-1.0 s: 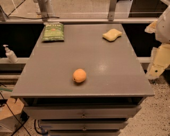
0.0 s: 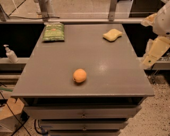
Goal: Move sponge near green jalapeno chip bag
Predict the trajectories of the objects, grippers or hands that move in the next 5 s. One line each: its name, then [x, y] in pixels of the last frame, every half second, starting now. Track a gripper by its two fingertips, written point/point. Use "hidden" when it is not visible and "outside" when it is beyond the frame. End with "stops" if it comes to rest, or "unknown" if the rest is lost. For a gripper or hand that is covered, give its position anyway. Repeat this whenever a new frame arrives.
yellow sponge: [112, 35] [112, 35] [112, 35] [112, 35] [112, 35] [112, 35] [112, 35] [112, 35] [112, 35] [112, 35] [109, 32]
robot gripper: [142, 66]/[142, 23] [137, 58]/[139, 21] [132, 50]/[138, 20] [127, 47]/[135, 20] [121, 45]/[132, 20] [115, 43]/[128, 21] [110, 42]/[123, 23] [107, 41]/[120, 25] [104, 41]/[116, 28] [105, 41]/[113, 31] [103, 37]/[109, 29]

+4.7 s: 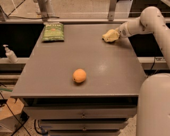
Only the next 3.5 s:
yellow sponge: [111, 35] [108, 31] [106, 30] [102, 31] [92, 32] [78, 34] [68, 35] [66, 34]
robot gripper: [105, 40]/[111, 32] [102, 36]/[108, 27] [102, 35]/[107, 26] [98, 35]/[103, 26] [88, 37]/[92, 27] [74, 39]/[78, 29] [64, 41]/[68, 29] [62, 40]/[66, 28]

